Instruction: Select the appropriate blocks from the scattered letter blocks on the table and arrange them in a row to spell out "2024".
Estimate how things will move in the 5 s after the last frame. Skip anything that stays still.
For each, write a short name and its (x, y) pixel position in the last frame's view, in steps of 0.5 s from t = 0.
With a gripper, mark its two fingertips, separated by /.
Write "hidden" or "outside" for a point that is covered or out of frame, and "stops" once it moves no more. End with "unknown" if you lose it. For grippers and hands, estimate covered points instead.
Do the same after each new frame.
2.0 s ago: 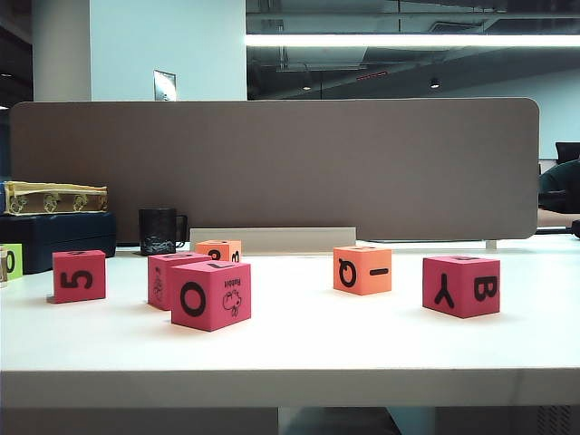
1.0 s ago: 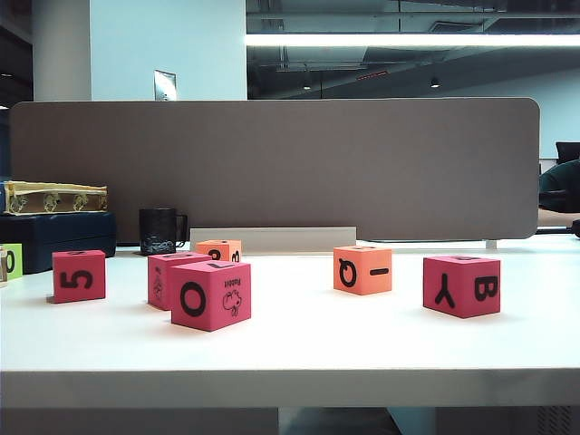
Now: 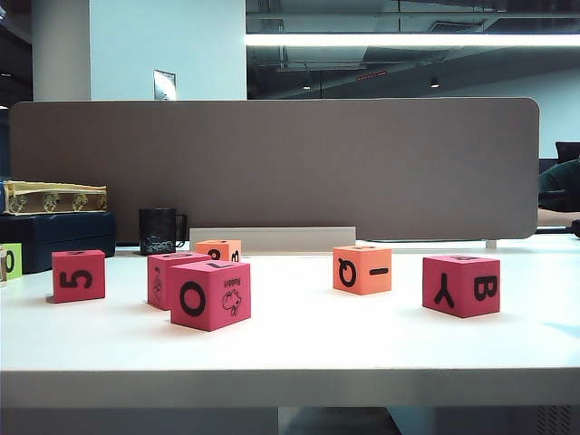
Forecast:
pink block with 0 on top: (179, 281) (179, 281) (179, 281) (179, 281) (179, 281) (179, 281) (179, 281) (179, 281) (179, 281) (182, 278) (194, 269)
robot's left gripper: (4, 24)/(5, 24) (65, 47)/(67, 46) (85, 91)/(86, 90) (115, 86)/(116, 86) (119, 118)/(120, 117) (151, 179)/(161, 176) (155, 213)/(183, 208) (159, 259)/(196, 258) (159, 286)/(189, 285) (167, 278)/(204, 271) (180, 271)/(214, 261)
robot's right gripper: outside (477, 17)/(477, 17) (454, 70)/(454, 70) (439, 56)/(439, 56) (396, 70)/(396, 70) (377, 74)/(377, 74) (327, 55)/(327, 55) (316, 49)/(316, 49) stops

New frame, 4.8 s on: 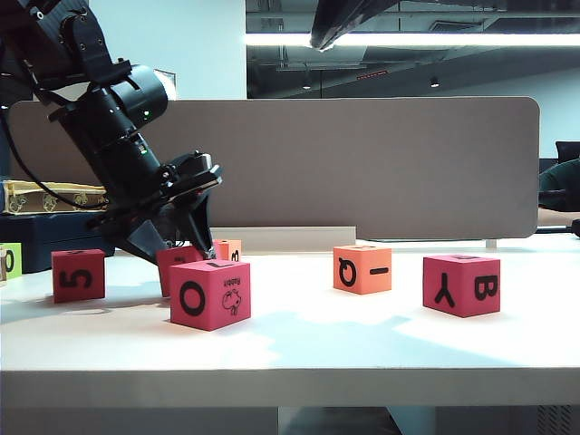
pink block with 0 on top: (190, 269) (200, 269) (204, 271) (202, 273) (202, 274) (208, 272) stops
robot's left gripper: (178, 271)/(211, 261) (187, 269)/(223, 263) (190, 265)/(229, 257) (182, 267)/(244, 257) (175, 270)/(237, 264) (183, 280)/(247, 269) (160, 251)/(221, 253) (218, 192)/(271, 183) (278, 183)/(321, 180) (318, 208)/(367, 204) (330, 231)/(379, 226)
robot's right gripper: (316, 49)/(316, 49) (316, 49)/(316, 49) (316, 49)/(316, 49) (316, 49)/(316, 49) (316, 49)/(316, 49) (316, 49)/(316, 49) (316, 49)/(316, 49) (364, 50)/(364, 50) (437, 30)/(437, 30) (451, 34)/(451, 34) (455, 36)/(455, 36)

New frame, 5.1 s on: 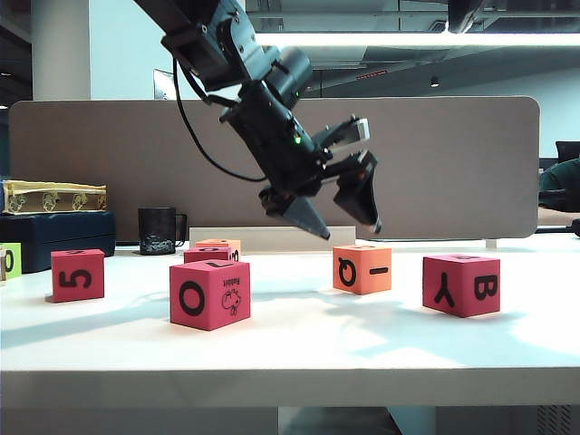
orange block marked Q: (362, 270) (371, 270) (378, 270) (378, 269) (352, 230) (313, 233) (283, 251) (275, 262) (289, 270) stops
robot's left gripper: (330, 237)/(379, 232) (334, 260)/(385, 260) (346, 271)/(399, 277) (356, 268)/(395, 272) (341, 243)/(372, 247) (293, 238)/(329, 231) (265, 254)/(303, 247) (254, 268)/(293, 262) (264, 271)/(328, 257) (244, 220)/(305, 221) (145, 175)/(206, 176)
robot's right gripper: (456, 36)/(456, 36) (455, 36)/(455, 36) (465, 39)/(465, 39) (465, 38)/(465, 38) (465, 38)/(465, 38) (459, 37)/(459, 37) (459, 37)/(459, 37) (459, 37)/(459, 37) (452, 34)/(452, 34) (451, 34)/(451, 34) (440, 30)/(440, 30)

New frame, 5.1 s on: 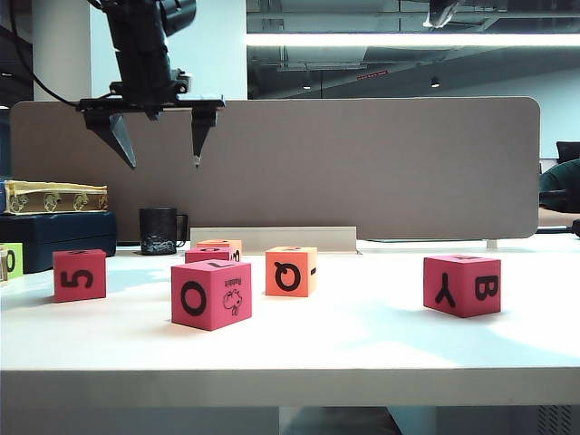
robot's left gripper: (135, 168)/(195, 167) (107, 179)/(168, 173) (72, 147)/(136, 142) outside (40, 28)/(103, 19) (37, 133)/(81, 125) (14, 195)/(86, 176) (19, 254)/(92, 233) (40, 261)/(121, 240) (35, 254)/(111, 239) (45, 270)/(118, 259)
robot's right gripper: (436, 28)/(436, 28) (419, 24)/(419, 24) (409, 20)/(409, 20) (404, 17)/(404, 17) (405, 17)/(405, 17) (404, 17)/(404, 17) (402, 17)/(402, 17) stops

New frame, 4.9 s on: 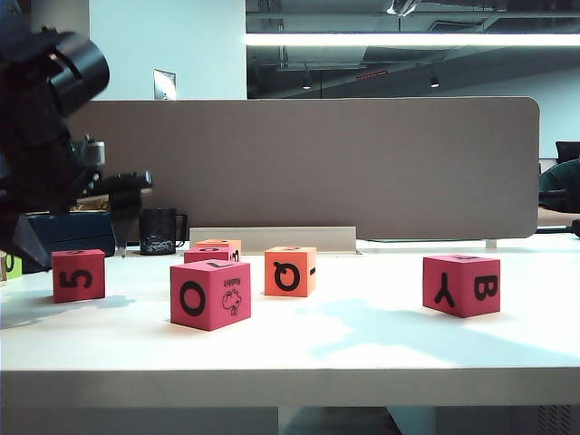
pink block marked 5: (79, 275) (79, 275) (79, 275) (92, 274) (112, 273) (132, 273) (143, 273) (150, 273) stops
robot's left gripper: (48, 265)/(120, 254) (48, 264)/(119, 254) (46, 274)/(114, 266) (57, 281)/(110, 275) (99, 279)/(142, 272) (117, 279)/(158, 271) (123, 276)/(175, 265) (137, 243)/(187, 231) (201, 199)/(245, 182) (315, 190)/(361, 183) (377, 221)/(441, 217)
robot's right gripper: (398, 16)/(398, 16) (398, 16)/(398, 16) (398, 16)/(398, 16) (398, 15)/(398, 15) (398, 16)/(398, 16) (398, 16)/(398, 16) (398, 16)/(398, 16) (398, 16)/(398, 16) (400, 14)/(400, 14) outside outside

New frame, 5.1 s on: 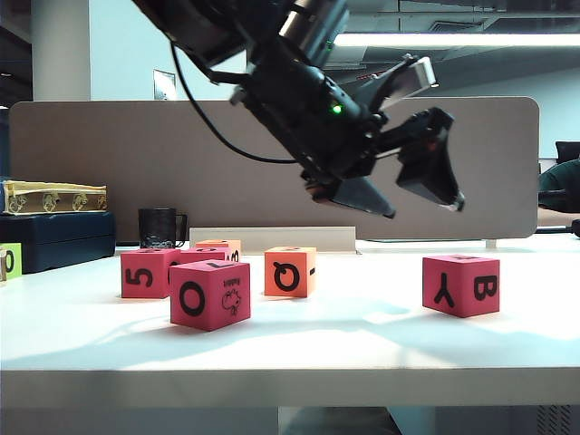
pink block marked Y and B: (461, 285) (466, 285) (473, 285) (474, 285) (479, 285) (482, 285) (495, 288) (498, 288) (451, 279) (386, 255) (368, 272)
robot's left gripper: (393, 214)/(459, 208) (429, 261)/(502, 264) (436, 268)/(507, 276) (427, 265)/(492, 280) (445, 266)/(509, 283) (448, 261)/(511, 280) (463, 259)/(508, 274) (468, 261)/(502, 272) (424, 257)/(459, 266) (363, 237)/(400, 241) (342, 256)/(381, 257)

